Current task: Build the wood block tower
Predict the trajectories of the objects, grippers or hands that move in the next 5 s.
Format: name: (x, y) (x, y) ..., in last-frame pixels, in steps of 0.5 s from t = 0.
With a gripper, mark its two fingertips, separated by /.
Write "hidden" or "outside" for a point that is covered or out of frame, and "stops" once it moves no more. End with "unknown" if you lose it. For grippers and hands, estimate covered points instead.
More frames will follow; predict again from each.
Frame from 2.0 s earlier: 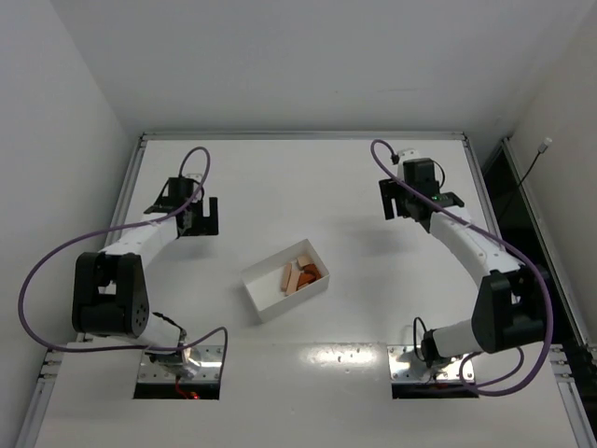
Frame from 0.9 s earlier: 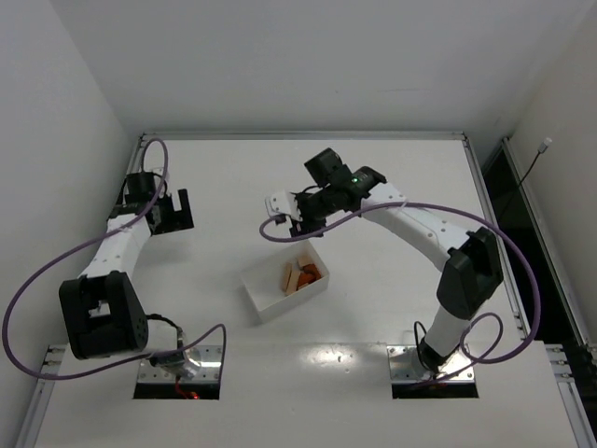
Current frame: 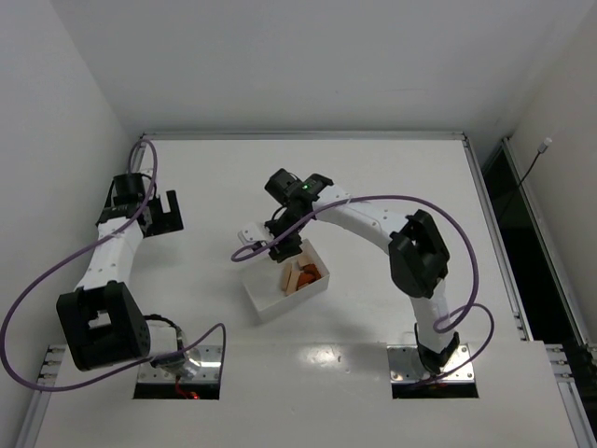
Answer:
white plastic bin: (285, 280) (286, 280) (283, 261) (288, 212) (311, 186) (309, 186) (301, 192) (293, 195) (289, 192) (288, 184) (301, 163)
long light wood block: (286, 276) (287, 276) (285, 257) (287, 215) hidden hidden hidden hidden (269, 210) hidden (255, 212)
long light wood block: (293, 282) (294, 282) (293, 263) (295, 221) hidden hidden hidden hidden hidden hidden (270, 227)
light wood cube: (303, 287) (304, 286) hidden hidden hidden hidden hidden hidden hidden hidden (258, 224)
red-brown arch block: (312, 272) (313, 270) (311, 258) (312, 220) (323, 199) hidden hidden hidden (305, 208) hidden (275, 230)
red-brown roof block: (305, 279) (306, 278) (304, 274) hidden hidden hidden hidden hidden hidden hidden (257, 235)
robot's left gripper: (147, 232)/(179, 226) (142, 230)/(175, 223) (145, 228)/(177, 220) (144, 229)/(175, 220) (139, 230)/(170, 220) (143, 231)/(174, 222) (144, 231)/(174, 221) (149, 229)/(178, 220) (152, 225)/(180, 216) (152, 220)/(181, 212) (152, 218)/(180, 210)
robot's right gripper: (276, 261)/(269, 250) (275, 258)/(275, 258) (281, 236)/(281, 236) (294, 177)/(294, 177) (309, 174)/(309, 174) (300, 190)/(300, 190) (286, 191)/(286, 191) (284, 196)/(284, 196) (279, 193)/(279, 193) (274, 183)/(274, 183) (290, 164)/(290, 164)

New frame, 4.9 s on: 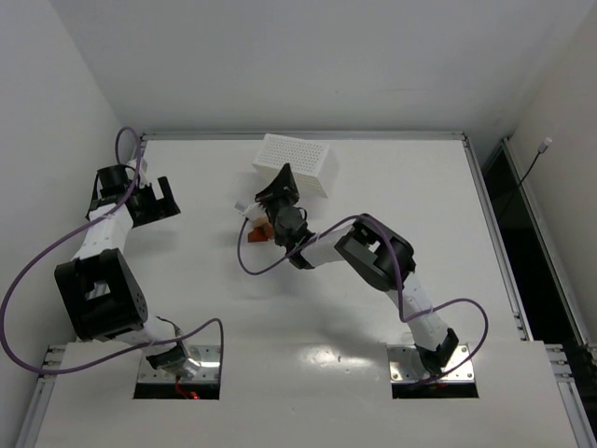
white plastic bin: (296, 165) (325, 152) (349, 156) (367, 167) (395, 165) (401, 160) (425, 168) (427, 174) stops
robot's left gripper: (152, 218)/(180, 210) (152, 218)/(180, 210) (149, 211)/(178, 203) (151, 207)/(181, 201) (157, 201)/(186, 196) (165, 197)/(195, 193) (169, 197)/(198, 192) (170, 196)/(199, 192) (170, 197)/(200, 193) (172, 201)/(202, 198) (175, 203)/(206, 203)
robot's right gripper: (285, 165)/(285, 165) (317, 146)/(317, 146) (340, 140)/(340, 140) (377, 152)/(377, 152) (409, 150)/(409, 150) (416, 146)/(416, 146) (450, 159)/(450, 159) (435, 157)/(450, 155) (404, 158)/(420, 151) (337, 178)/(352, 162) (302, 180)/(310, 169)

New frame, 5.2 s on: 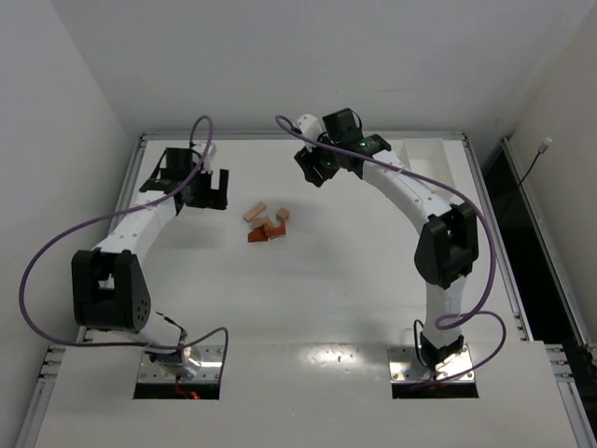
long light wood block: (255, 212) (255, 212) (255, 212) (255, 212) (254, 212) (258, 216) (268, 229) (275, 242) (269, 219) (271, 209) (278, 223)
long light wood block: (270, 227) (270, 227) (270, 227) (270, 227) (270, 227) (273, 230) (284, 241) (296, 252) stops
light wood cube: (258, 224) (258, 224) (258, 224) (258, 224) (257, 224) (260, 227) (270, 240) (277, 256) stops
red-brown arch block: (275, 230) (275, 230) (275, 230) (275, 230) (275, 230) (278, 232) (290, 240) (303, 250) stops
robot's left gripper: (200, 198)/(229, 202) (238, 198)/(257, 205) (245, 205)/(262, 214) (250, 207)/(264, 213) (254, 208)/(262, 213) (258, 212)/(262, 213) (275, 229)/(278, 232) (280, 245)/(283, 247) (270, 216)/(273, 219) (272, 206)/(276, 208) (281, 232)/(284, 234)
robot's right gripper: (308, 178)/(317, 167) (362, 177)/(373, 168) (372, 176)/(385, 167) (372, 177)/(385, 168) (372, 178)/(384, 169) (373, 178)/(384, 169) (373, 184)/(385, 175) (373, 187)/(385, 178) stops

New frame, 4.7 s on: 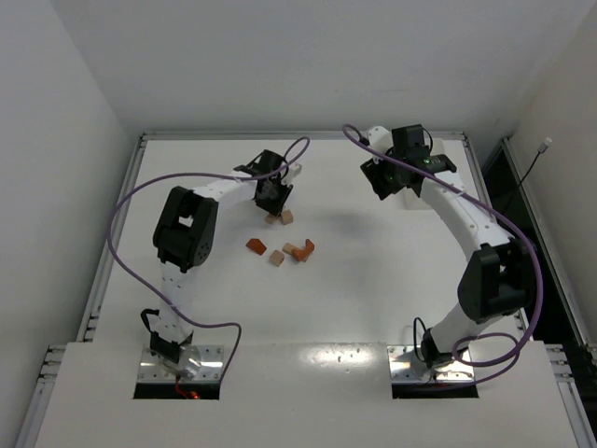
long light wood block: (274, 214) (281, 231) (281, 212) (277, 202) (280, 216) (281, 222) stops
light wood cube: (286, 217) (293, 223) (296, 226) (296, 226) (296, 226) (296, 226) (301, 226) (303, 227) (303, 227) (302, 228) (296, 236)
robot's left gripper: (278, 212)/(281, 214) (285, 241)/(289, 244) (285, 213)/(289, 215) (280, 200)/(284, 201) (282, 216)/(287, 217) (283, 221)/(288, 222) (273, 221)/(294, 222) (243, 169)/(267, 170) (190, 180)/(212, 177) (190, 187)/(212, 184) (188, 189)/(211, 186)
robot's right gripper: (375, 189)/(386, 180) (374, 189)/(385, 181) (374, 190)/(383, 183) (378, 192)/(385, 188) (382, 191)/(388, 188) (380, 193)/(390, 189) (376, 195)/(392, 187) (353, 179)/(354, 178) (320, 197)/(320, 197) (309, 216)/(309, 216) (303, 224)/(303, 224)

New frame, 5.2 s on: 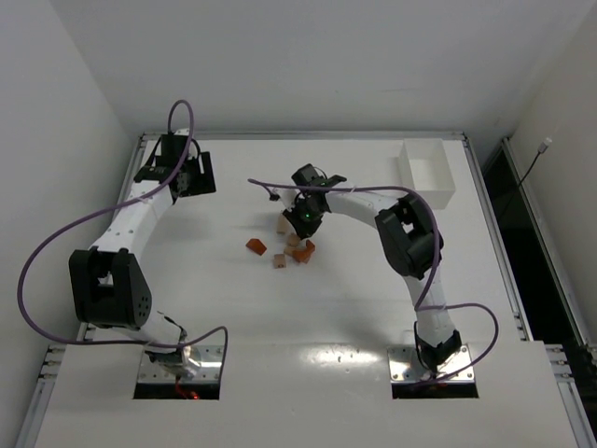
long light wood block: (297, 254) (296, 257) (297, 259) (297, 259) (297, 259) (297, 259) (297, 259) (298, 259) (292, 232) (291, 212) (297, 214)
red-brown arch block: (304, 252) (305, 258) (305, 279) stops
robot's left gripper: (189, 190)/(212, 187) (191, 191)/(213, 188) (194, 191)/(216, 188) (193, 193)/(219, 190) (190, 196)/(216, 194) (189, 197)/(215, 194) (191, 199)/(216, 197) (193, 200)/(218, 198) (198, 203)/(223, 201) (193, 200)/(219, 198) (188, 205)/(213, 201)
robot's right gripper: (299, 239)/(299, 239) (302, 257)/(302, 257) (303, 258)/(304, 256) (299, 255)/(300, 249) (296, 267)/(297, 260) (293, 263)/(294, 256) (295, 263)/(297, 256) (298, 260)/(298, 258) (291, 214)/(292, 213) (283, 221)/(284, 221) (296, 213)/(298, 213)

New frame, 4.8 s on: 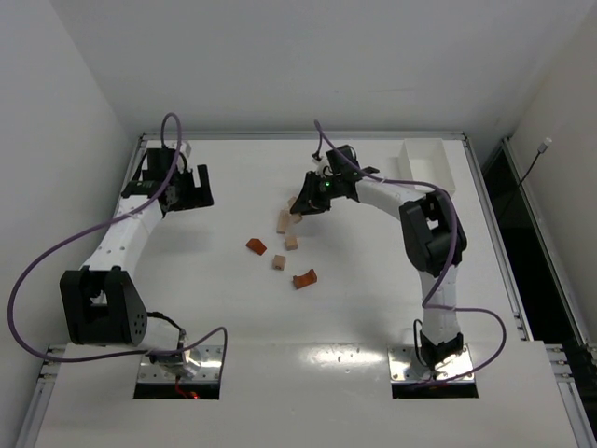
long light wood block: (295, 210) (299, 220) (293, 225) stops
robot's left gripper: (188, 204)/(213, 201) (186, 207)/(212, 203) (183, 209)/(209, 205) (183, 213)/(209, 208) (181, 215)/(206, 211) (185, 213)/(210, 210) (184, 213)/(209, 211) (185, 214)/(210, 211) (193, 214)/(218, 212) (243, 220)/(270, 222) (278, 214)/(304, 217)
robot's right gripper: (292, 213)/(293, 214) (298, 222)/(299, 222) (292, 219)/(307, 226) (310, 220)/(311, 220) (314, 215)/(314, 215) (310, 226)/(310, 226) (301, 222)/(301, 222) (299, 221)/(299, 221) (305, 215)/(309, 213) (354, 182)/(362, 180) (389, 188)/(398, 186)

